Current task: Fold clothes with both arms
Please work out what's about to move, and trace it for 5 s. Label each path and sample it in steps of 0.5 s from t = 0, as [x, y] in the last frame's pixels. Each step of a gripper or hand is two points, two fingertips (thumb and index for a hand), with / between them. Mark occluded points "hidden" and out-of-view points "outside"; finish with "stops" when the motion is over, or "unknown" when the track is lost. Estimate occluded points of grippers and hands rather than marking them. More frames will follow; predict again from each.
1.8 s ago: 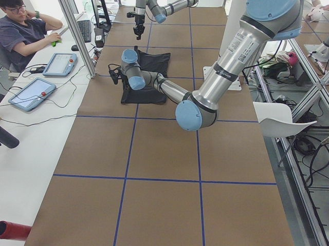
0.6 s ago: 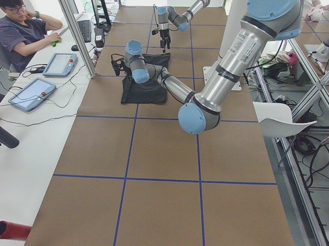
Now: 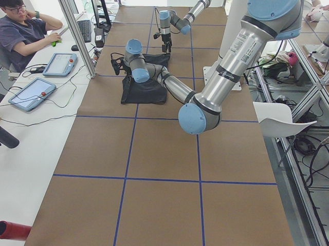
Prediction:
black garment: [146, 77] [146, 77] [146, 77] [149, 76] [159, 74] [165, 73] [170, 73] stops
robot's left gripper: [129, 82]/[125, 70] [129, 82]/[124, 70] [128, 82]/[124, 70] [128, 82]/[123, 70] [127, 82]/[122, 70] [128, 83]/[123, 71] [141, 86]/[136, 74] [157, 97]/[153, 86] [161, 101]/[158, 92] [162, 102]/[159, 94] [161, 102]/[159, 95]
robot's right gripper: [167, 56]/[170, 52] [166, 56]/[170, 53] [167, 56]/[168, 55] [173, 52]/[173, 52] [193, 50]/[193, 50] [207, 50]/[207, 50] [188, 44]/[190, 43] [173, 38]/[177, 38] stops

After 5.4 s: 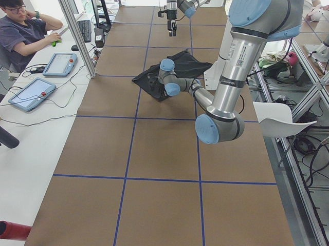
black garment: [172, 73] [172, 73] [172, 73] [172, 73] [172, 73] [172, 73] [171, 73] [170, 72] [162, 75] [154, 77] [152, 79]
robot's left gripper: [162, 97]/[160, 92] [162, 90]/[162, 90] [162, 95]/[161, 92] [162, 100]/[158, 91] [160, 100]/[157, 93] [160, 101]/[157, 96] [159, 98]/[158, 96] [157, 93]/[157, 93] [138, 92]/[138, 92] [120, 86]/[120, 86] [116, 84]/[115, 83]

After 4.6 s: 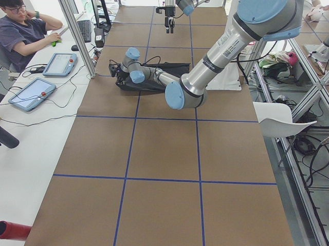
human hand on the left: [26, 15]/[24, 12] [26, 15]/[24, 12] [26, 15]/[24, 12] [26, 15]/[24, 12] [26, 15]/[24, 12] [26, 15]/[24, 12] [26, 15]/[24, 12] [30, 17]/[30, 15] [32, 17]/[34, 15] [32, 14]/[33, 12] [32, 11]/[31, 9]
robot's left gripper: [119, 85]/[119, 85] [116, 84]/[115, 82] [120, 86]/[119, 75] [131, 92]/[130, 81] [143, 97]/[142, 86] [146, 102]/[145, 90] [146, 103]/[146, 91] [146, 102]/[146, 91] [146, 102]/[146, 90] stops
robot's right gripper: [169, 33]/[172, 33] [167, 33]/[171, 33] [166, 36]/[170, 36] [171, 45]/[172, 41] [178, 53]/[176, 47] [178, 62]/[175, 55] [178, 66]/[175, 59] stops

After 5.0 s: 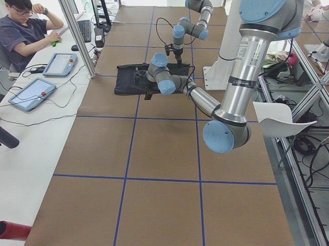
human hand on the left: [32, 11]/[31, 9] [33, 12]/[32, 9] [33, 13]/[32, 10] [33, 12]/[32, 9] [32, 10]/[31, 7] [32, 8]/[31, 6] [32, 7]/[32, 4] stops
robot's right gripper: [179, 66]/[177, 58] [180, 66]/[177, 59] [180, 67]/[178, 60] [179, 65]/[177, 58] [177, 61]/[176, 54] [177, 55]/[175, 48] [181, 60]/[179, 53] [184, 62]/[180, 55] [183, 64]/[180, 56] [180, 62]/[178, 55] [178, 60]/[176, 52]

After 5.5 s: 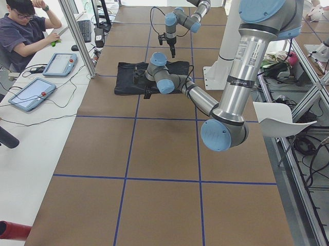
robot's left gripper: [145, 98]/[145, 86] [145, 98]/[145, 87] [145, 98]/[145, 86] [145, 97]/[145, 86] [145, 97]/[145, 85] [145, 97]/[145, 86] [145, 96]/[145, 84] [145, 91]/[145, 79] [146, 87]/[146, 75] stops
robot's right gripper: [174, 57]/[172, 50] [171, 64]/[169, 56] [172, 64]/[170, 57] [172, 64]/[170, 56] [170, 62]/[169, 54] [169, 58]/[167, 51] [165, 56]/[163, 49] [158, 64]/[156, 57] [154, 66]/[153, 59] [151, 63]/[150, 56] [149, 59]/[147, 52]

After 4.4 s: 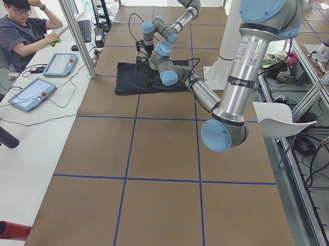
robot's left gripper: [146, 86]/[146, 74] [146, 86]/[146, 73] [146, 86]/[146, 74] [150, 82]/[150, 70] [169, 78]/[166, 66] [184, 82]/[180, 71] [187, 89]/[183, 79] [193, 90]/[189, 80] [193, 90]/[190, 82] [193, 90]/[190, 83] [192, 86]/[191, 85]
robot's right gripper: [152, 64]/[150, 57] [149, 60]/[148, 53] [147, 55]/[145, 48] [148, 50]/[147, 44] [156, 43]/[156, 39] [159, 41]/[159, 38] stops

